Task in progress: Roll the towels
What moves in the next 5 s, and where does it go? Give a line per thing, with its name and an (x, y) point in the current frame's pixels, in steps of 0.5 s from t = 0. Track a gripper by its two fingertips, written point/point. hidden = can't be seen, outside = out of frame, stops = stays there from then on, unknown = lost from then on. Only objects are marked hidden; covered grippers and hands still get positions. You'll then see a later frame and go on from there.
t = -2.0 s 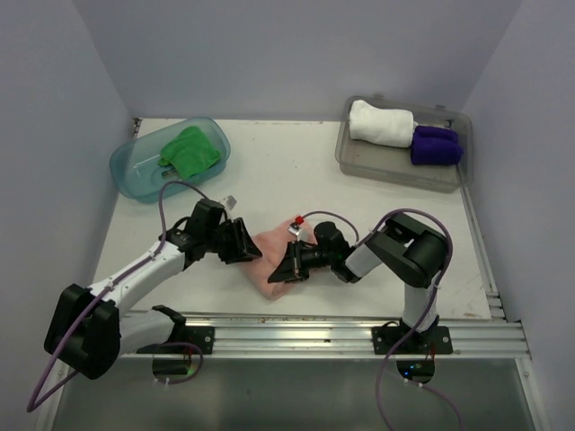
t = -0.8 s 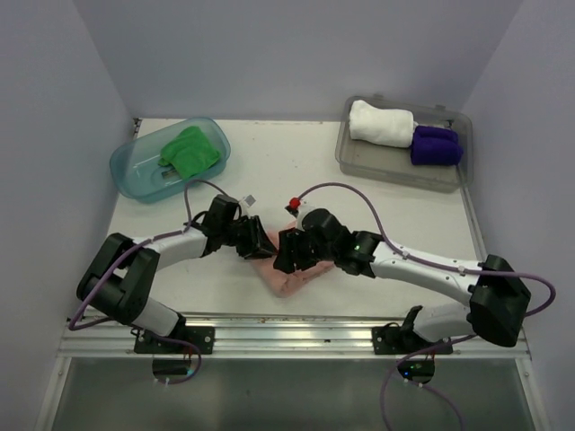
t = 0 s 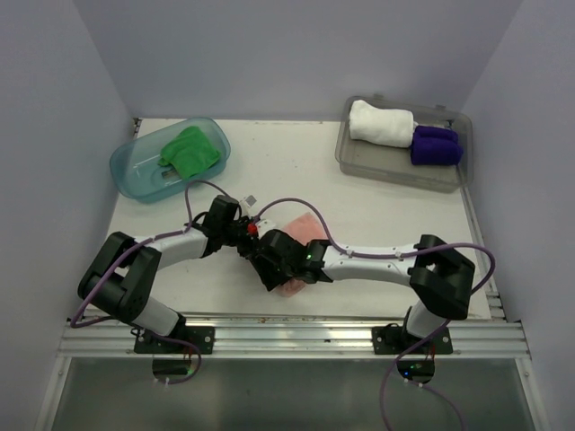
pink towel: (296, 252) (296, 252) (296, 251) (297, 251) (296, 248) (289, 252) (281, 259) stops
robot's left gripper: (272, 256)/(278, 253) (272, 255)/(278, 252) (272, 256)/(278, 253) (270, 255)/(277, 252) (258, 252)/(266, 247) (241, 245)/(250, 239) (237, 253)/(250, 245) (235, 265)/(257, 253) (245, 268)/(263, 256) (251, 265)/(262, 256) (252, 264)/(261, 256)
robot's right gripper: (264, 280)/(279, 268) (270, 278)/(286, 266) (274, 282)/(290, 269) (274, 280)/(288, 270) (276, 275)/(281, 272) (275, 275)/(280, 273) (273, 279)/(276, 278) (269, 281)/(273, 281) (269, 281)/(272, 281) (268, 279)/(277, 278) (280, 273)/(296, 260)

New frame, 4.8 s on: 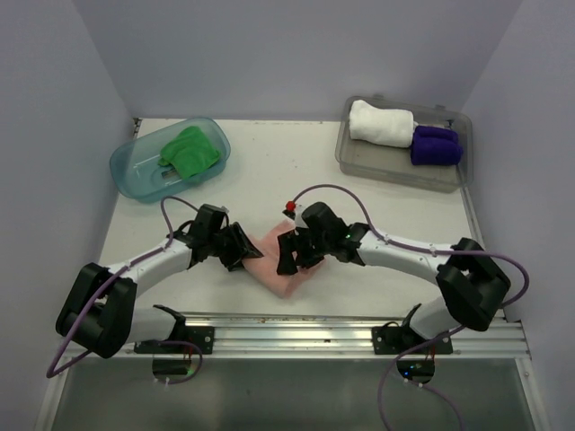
pink towel: (284, 259) (284, 259) (284, 258) (283, 258) (287, 261) (289, 263) (289, 262) (289, 261) (288, 259) (279, 254) (268, 256)
robot's left gripper: (253, 264)/(262, 256) (252, 265)/(261, 257) (252, 265)/(261, 258) (247, 267)/(265, 253) (244, 255)/(262, 239) (252, 264)/(272, 250) (265, 259)/(275, 251) (266, 258)/(275, 250) (265, 258)/(275, 250) (236, 249)/(250, 235) (228, 258)/(244, 243)
robot's right gripper: (278, 272)/(295, 263) (269, 282)/(285, 262) (264, 292)/(275, 269) (274, 278)/(274, 277) (281, 274)/(282, 274) (282, 271)/(282, 271) (281, 268)/(287, 268) (268, 271)/(288, 256) (273, 280)/(286, 265) (267, 267)/(268, 266) (262, 264)/(263, 263)

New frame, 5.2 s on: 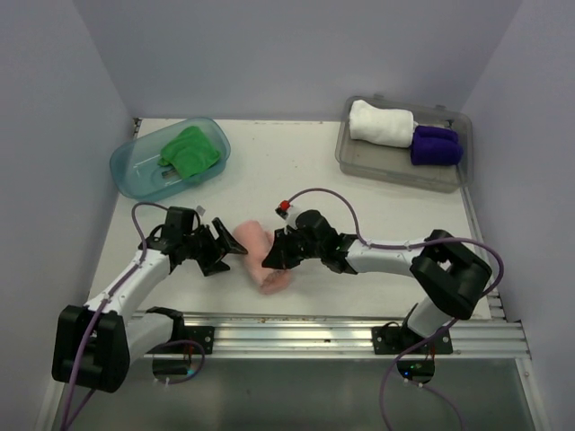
pink towel: (263, 257) (264, 259) (265, 259) (268, 258) (268, 257) (268, 257) (268, 256) (268, 255) (271, 252) (275, 251) (278, 253)
robot's left gripper: (230, 266)/(246, 251) (245, 263)/(262, 248) (251, 261)/(264, 250) (252, 260)/(265, 248) (252, 260)/(265, 248) (252, 259)/(265, 247) (252, 259)/(265, 247) (251, 259)/(264, 247) (249, 258)/(263, 245) (247, 256)/(262, 243) (258, 256)/(272, 244)
robot's right gripper: (264, 265)/(265, 264) (265, 266)/(266, 266) (265, 266)/(278, 263) (253, 275)/(271, 256) (257, 276)/(275, 252) (258, 276)/(276, 253) (254, 281)/(269, 255) (257, 280)/(269, 258) (265, 266)/(272, 257) (276, 262)/(285, 256) (275, 270)/(293, 260)

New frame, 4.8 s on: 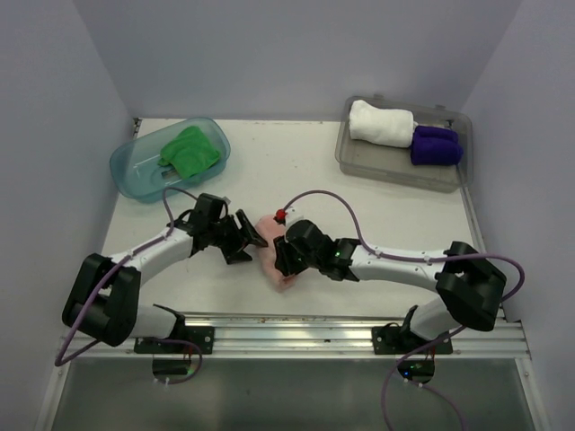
pink towel: (278, 252) (279, 254) (281, 254) (279, 253) (293, 247) (338, 198) (386, 163) (414, 155) (426, 161) (433, 164) (430, 164)
robot's left gripper: (252, 257)/(267, 244) (260, 255)/(275, 243) (260, 255)/(275, 244) (260, 254)/(274, 242) (242, 226)/(256, 214) (234, 228)/(249, 216) stops
robot's right gripper: (277, 266)/(285, 261) (273, 270)/(297, 254) (269, 266)/(294, 250) (274, 263)/(284, 255) (297, 248)/(304, 245) (343, 207)/(351, 209) (390, 150)/(395, 156) (413, 152)/(414, 159) (426, 160)/(426, 167) (429, 165)/(429, 171) (422, 163)/(421, 170)

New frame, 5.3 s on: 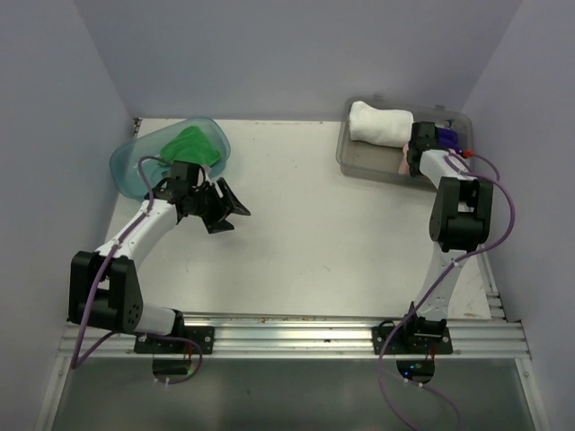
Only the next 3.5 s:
robot's left gripper: (234, 226)/(249, 213) (234, 226)/(249, 213) (234, 225)/(249, 212) (235, 227)/(250, 214) (235, 228)/(250, 215) (235, 230)/(250, 218) (212, 204)/(233, 196) (202, 193)/(225, 187)
robot's right gripper: (421, 163)/(421, 170) (423, 159)/(423, 179) (430, 157)/(430, 178) (426, 142)/(436, 164) (406, 151)/(419, 170) (423, 128)/(439, 148) (382, 141)/(416, 149) (391, 156)/(426, 164)

